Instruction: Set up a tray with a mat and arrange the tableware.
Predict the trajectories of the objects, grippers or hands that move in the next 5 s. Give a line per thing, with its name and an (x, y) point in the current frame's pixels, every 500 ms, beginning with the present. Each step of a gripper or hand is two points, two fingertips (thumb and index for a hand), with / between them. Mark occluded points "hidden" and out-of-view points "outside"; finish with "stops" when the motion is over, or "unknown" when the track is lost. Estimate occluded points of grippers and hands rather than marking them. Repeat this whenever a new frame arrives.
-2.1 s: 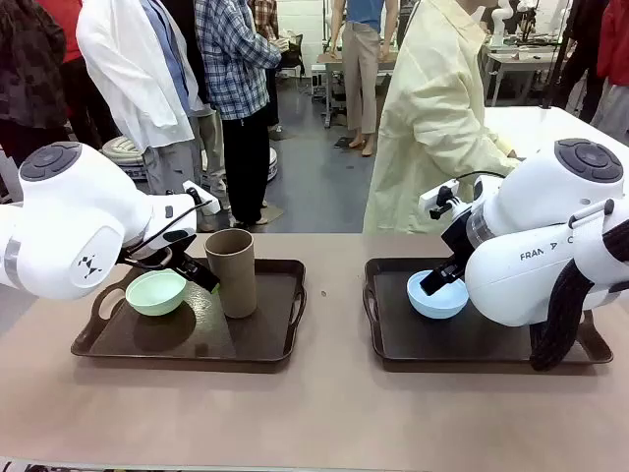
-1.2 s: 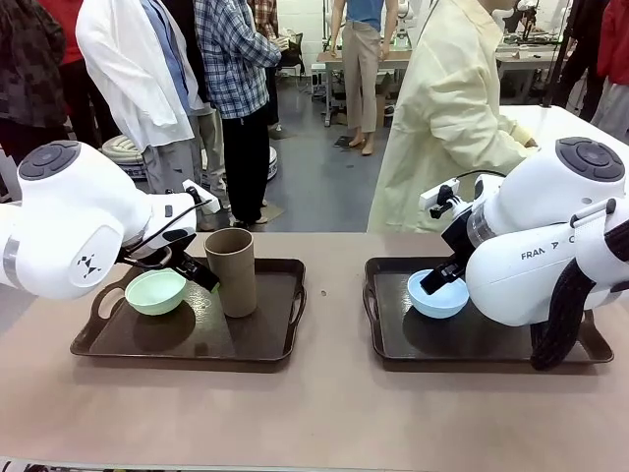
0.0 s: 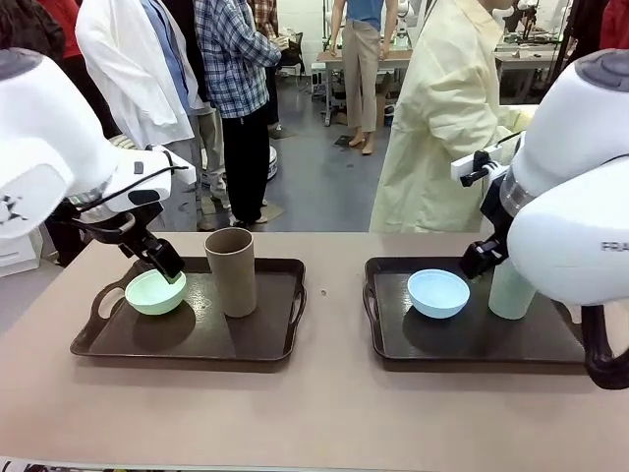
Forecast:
blue-green cloth mat: hidden (548, 125) (527, 140) (505, 155) (443, 156) (376, 155) (307, 152) (252, 167) (216, 190) (205, 202) (199, 207)
hand on the left: outside outside outside (483, 148)/(488, 159) (420, 142)/(419, 152) (357, 138)/(353, 146) (294, 135)/(291, 141) (239, 148)/(236, 152) (196, 169)/(191, 173) (177, 186)/(171, 191) (168, 191)/(162, 197)
hand on the right: outside (534, 109)/(543, 113) (524, 124)/(532, 126) (514, 139)/(520, 139) (463, 144)/(469, 150) (402, 145)/(405, 154) (332, 145)/(334, 154) (278, 162)/(279, 172) (249, 181)/(252, 192) (238, 188)/(246, 198) (234, 189)/(243, 199)
robot's left gripper: (173, 280)/(134, 256) (162, 275)/(121, 264) (126, 235)/(100, 246) (89, 234)/(70, 254) (93, 213)/(80, 242) (83, 219)/(74, 249) (77, 221)/(68, 251) stops
robot's right gripper: (522, 256)/(475, 280) (558, 275)/(507, 290) outside/(611, 270) outside outside outside outside stops

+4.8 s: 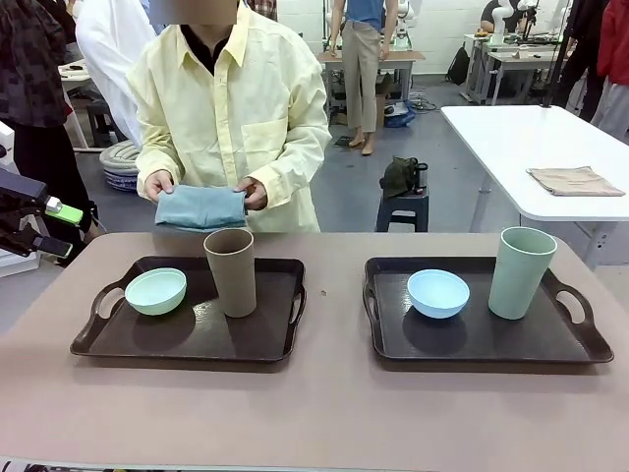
blue-green cloth mat: (200, 207) (198, 207) (203, 202) (221, 188) (227, 183) (221, 175) (224, 178) (233, 180) (241, 180) (240, 177) (240, 174)
hand on the left: (170, 192)/(164, 197) (165, 191)/(159, 197) (171, 186)/(165, 193) (192, 190)/(187, 198) (194, 187)/(185, 204) (208, 134)/(212, 151) (207, 132)/(210, 149) (218, 128)/(222, 139) (220, 131)/(224, 145) (201, 129)/(202, 142) (182, 127)/(180, 140)
hand on the right: (235, 191)/(244, 201) (232, 186)/(241, 198) (234, 178)/(243, 191) (239, 152)/(249, 163) (232, 138)/(241, 147) (219, 129)/(226, 140) (217, 136)/(222, 146) (229, 124)/(238, 141) (227, 136)/(234, 146) (259, 134)/(265, 144) (291, 131)/(296, 142)
robot's left gripper: (78, 222)/(68, 252) (78, 222)/(68, 252) (78, 222)/(68, 252) (78, 222)/(68, 252) (80, 234)/(64, 248) (65, 252)/(38, 247) (77, 248)/(42, 250) (79, 244)/(45, 247) (130, 246)/(90, 246) (146, 269)/(107, 266) (153, 272)/(115, 268)
robot's right gripper: outside outside outside outside outside/(616, 200) (466, 161)/(436, 174) (352, 231)/(343, 259) (351, 227)/(342, 255) (314, 239)/(312, 270) (278, 261)/(270, 288) (262, 261)/(251, 287)

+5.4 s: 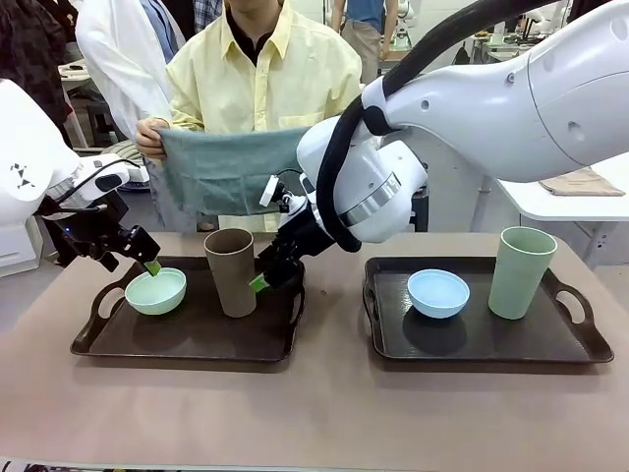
light green bowl: (155, 292) (155, 292) (155, 292) (155, 292) (155, 292) (157, 291) (160, 289) (162, 286) (156, 276) (143, 254) (130, 231)
tall brown cup: (232, 272) (232, 272) (229, 269) (222, 275) (222, 275) (221, 276) (220, 276) (219, 272) (217, 258) (213, 233) (210, 208)
blue-green cloth mat: (240, 172) (223, 152) (213, 162) (232, 150) (245, 143) (223, 147) (216, 154) (224, 157) (227, 158) (233, 161) (239, 164)
hand on the left: (167, 125)/(162, 138) (163, 64)/(165, 78) (222, 58)/(218, 71) (222, 81)/(220, 92) (235, 130)/(230, 139) (215, 92)/(210, 103) (209, 77)/(201, 86) (213, 88)/(207, 96) (205, 92)/(203, 103) (186, 92)/(188, 104) (168, 92)/(172, 106)
hand on the right: (316, 130)/(320, 141) outside (255, 102)/(249, 118) (227, 88)/(234, 95) (235, 77)/(243, 84) (237, 92)/(233, 100) (228, 96)/(221, 104) (220, 93)/(216, 101) (222, 95)/(217, 104) outside outside
robot's left gripper: (154, 272)/(115, 268) (146, 259)/(105, 254) (143, 275)/(102, 267) (145, 284)/(105, 277) (155, 291)/(121, 289) (153, 296)/(127, 295) (144, 296)/(138, 296) (141, 290)/(139, 290) (136, 280)/(134, 280) (110, 229)/(108, 229) (101, 229)/(99, 229)
robot's right gripper: (261, 260)/(252, 287) (252, 254)/(249, 284) (237, 264)/(233, 292) (222, 271)/(219, 299) (223, 275)/(220, 299) (221, 276)/(219, 300) (217, 288)/(216, 292) (220, 282)/(218, 296) (216, 252)/(212, 276) (210, 201)/(204, 230) (217, 205)/(211, 233)

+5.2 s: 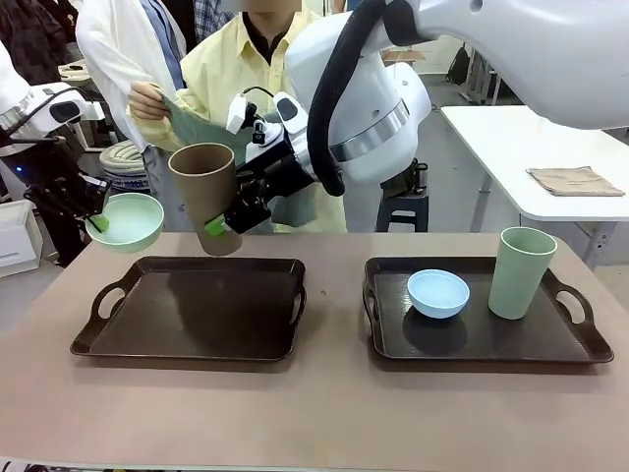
light green bowl: (125, 222) (125, 222) (125, 222) (125, 222) (125, 222) (125, 222) (125, 222) (125, 222) (125, 222) (125, 226) (143, 265)
tall brown cup: (208, 199) (208, 198) (207, 198) (207, 198) (207, 198) (207, 198) (207, 198) (207, 198) (207, 198) (207, 198) (223, 234)
blue-green cloth mat: (241, 165) (227, 154) (215, 175) (203, 236) (188, 282) (190, 322) stops
hand on the left: (160, 92)/(166, 106) (133, 75)/(139, 89) (110, 120)/(116, 133) (85, 227)/(86, 237) (41, 285)/(37, 297) (58, 306)/(46, 329) (130, 258)/(122, 273) (134, 243)/(128, 251) (133, 224)/(128, 236) (184, 226)/(178, 234) outside
hand on the right: outside outside outside (291, 220)/(289, 235) (290, 274)/(286, 294) (284, 291)/(306, 326) (290, 250)/(308, 275) (301, 247)/(310, 252) (327, 227)/(332, 235) (335, 227)/(342, 234) outside
robot's left gripper: (101, 228)/(99, 228) (101, 228)/(99, 228) (101, 228)/(99, 228) (101, 228)/(99, 228) (101, 228)/(99, 228) (101, 228)/(99, 228) (101, 228)/(99, 228) (101, 228)/(99, 228) (101, 228)/(99, 228) (101, 233)/(99, 233) (119, 271)/(117, 271)
robot's right gripper: (213, 202)/(208, 230) (212, 200)/(206, 229) (212, 200)/(206, 229) (212, 200)/(206, 229) (212, 200)/(206, 229) (212, 200)/(206, 229) (212, 200)/(206, 229) (212, 200)/(206, 229) (212, 200)/(206, 229) (212, 201)/(207, 230) (225, 233)/(221, 260)

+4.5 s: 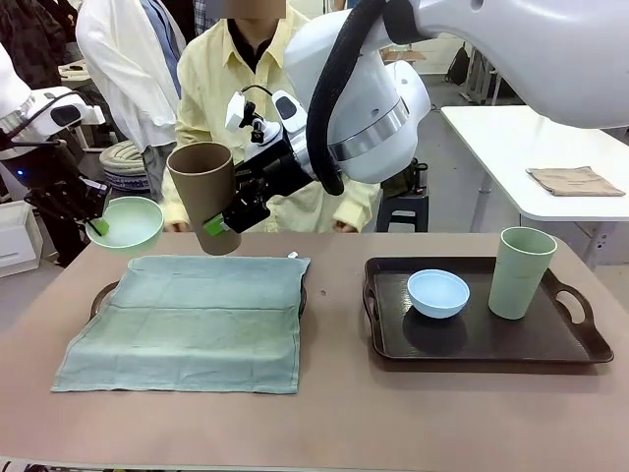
light green bowl: (125, 226) (143, 265) (163, 276) (167, 277) (170, 280) (173, 286) stops
tall brown cup: (207, 198) (223, 234) (231, 257) (234, 260) (235, 266) (236, 276) (236, 281) stops
hand on the left: (184, 226)/(178, 234) outside outside outside outside outside outside outside (539, 177)/(543, 185) (570, 185)/(573, 193) (605, 182)/(623, 194)
hand on the right: (335, 227)/(342, 234) outside outside outside outside outside outside outside outside (513, 151)/(529, 148) (561, 161)/(570, 169)
robot's left gripper: (101, 233)/(99, 233) (119, 271)/(117, 271) (143, 285)/(141, 285) (149, 285)/(147, 285) (149, 285)/(147, 286) (153, 295)/(151, 296) (168, 291)/(138, 295) (162, 288)/(130, 293) (150, 276)/(115, 280) (143, 265)/(107, 264) (143, 238)/(101, 239)
robot's right gripper: (212, 201)/(207, 230) (225, 233)/(221, 260) (232, 258)/(227, 283) (236, 263)/(230, 287) (236, 265)/(231, 290) (239, 282)/(233, 305) (240, 279)/(234, 307) (258, 284)/(251, 308) (292, 282)/(278, 302) (339, 254)/(305, 266) (378, 237)/(332, 248)

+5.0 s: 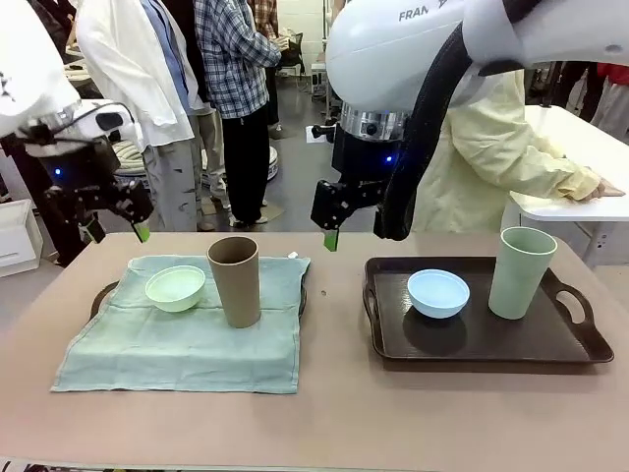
beige cloth mat: (575, 182) (577, 180) (573, 164) (559, 154) (506, 164) (454, 175) (452, 184) (450, 192) (448, 201) (443, 198) (429, 197)
hand on the left: (605, 182)/(623, 194) (598, 181)/(618, 193) (585, 160)/(597, 171) (561, 145)/(566, 156) (493, 153)/(498, 163) (426, 160)/(430, 170) (419, 166)/(423, 176) (412, 171)/(415, 182) (405, 176)/(407, 188) (399, 173)/(401, 185) (383, 174)/(386, 185)
hand on the right: (561, 161)/(570, 169) (574, 160)/(586, 167) (561, 144)/(574, 148) (551, 132)/(565, 132) outside outside outside outside (480, 180)/(490, 193) (475, 177)/(486, 189) (460, 172)/(471, 184)
robot's left gripper: (143, 238)/(101, 239) (144, 231)/(101, 233) (143, 232)/(101, 235) (143, 232)/(101, 235) (139, 244)/(98, 251) (131, 216)/(103, 234) (108, 222)/(87, 247) (67, 195)/(55, 231) (54, 183)/(47, 224) stops
robot's right gripper: (378, 237)/(332, 248) (378, 234)/(331, 246) (378, 234)/(331, 246) (378, 234)/(331, 246) (411, 238)/(363, 248) (499, 219)/(454, 204) (624, 221)/(597, 190) outside outside outside outside

